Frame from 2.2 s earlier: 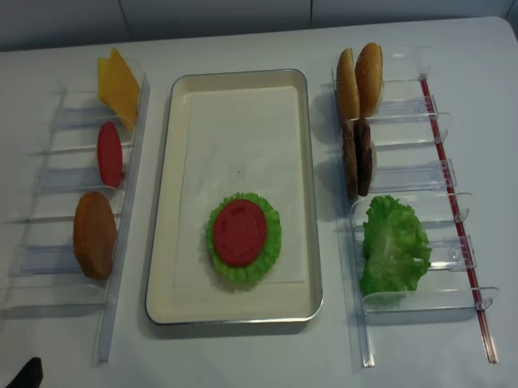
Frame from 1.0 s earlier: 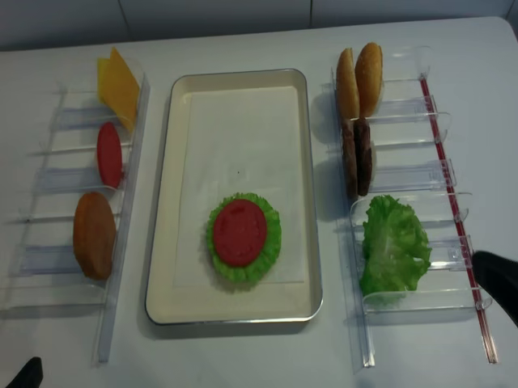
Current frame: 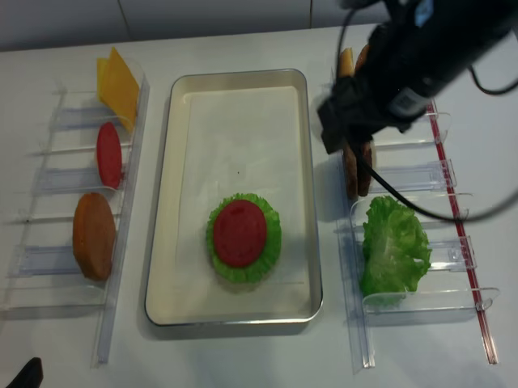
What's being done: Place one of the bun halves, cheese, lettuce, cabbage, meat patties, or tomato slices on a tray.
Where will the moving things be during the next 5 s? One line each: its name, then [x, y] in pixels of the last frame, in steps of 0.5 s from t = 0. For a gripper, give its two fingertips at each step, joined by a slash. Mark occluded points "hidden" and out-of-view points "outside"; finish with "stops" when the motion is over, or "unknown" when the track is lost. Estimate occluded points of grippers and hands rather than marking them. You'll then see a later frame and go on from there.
brown meat patty: [350, 159] [350, 159] [350, 159] [350, 159] [350, 159] [351, 159] [352, 157] [341, 126] [345, 112] [349, 142] [318, 206]
right gripper: [326, 144]/[335, 149] [332, 136]/[353, 133] [325, 144]/[359, 141] [328, 149]/[359, 147] [333, 154]/[359, 151] [343, 154]/[358, 152] [346, 151]/[357, 150] [336, 117]/[346, 118] [342, 99]/[352, 103] [344, 123]/[351, 132] [322, 188]/[326, 201]

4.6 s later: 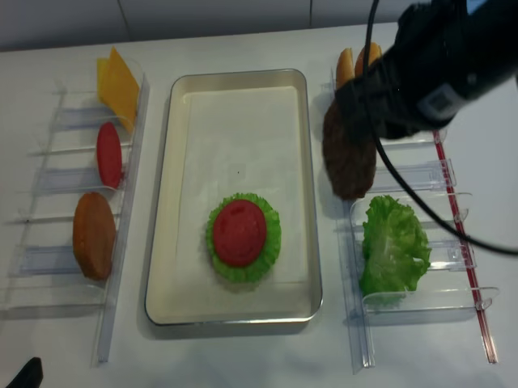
brown meat patty: [349, 148] [314, 210] [274, 196] [244, 205] [236, 183] [246, 197] [238, 206] [240, 219] stops
right gripper: [343, 128]/[350, 137] [319, 193]/[322, 206] [283, 180]/[286, 195] [253, 186]/[256, 201] [249, 163]/[252, 178] [259, 175]/[261, 189] [250, 185]/[253, 198] [252, 198]/[254, 210] [248, 199]/[251, 211] [246, 198]/[249, 211] [253, 191]/[260, 210]

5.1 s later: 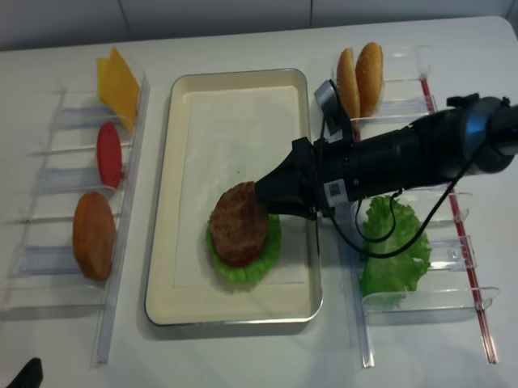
right gripper: [255, 188]/[264, 209] [261, 198]/[278, 219] [279, 154]/[286, 166] [349, 106]/[355, 119] [424, 91]/[434, 114] [470, 102]/[484, 135] outside outside outside outside outside

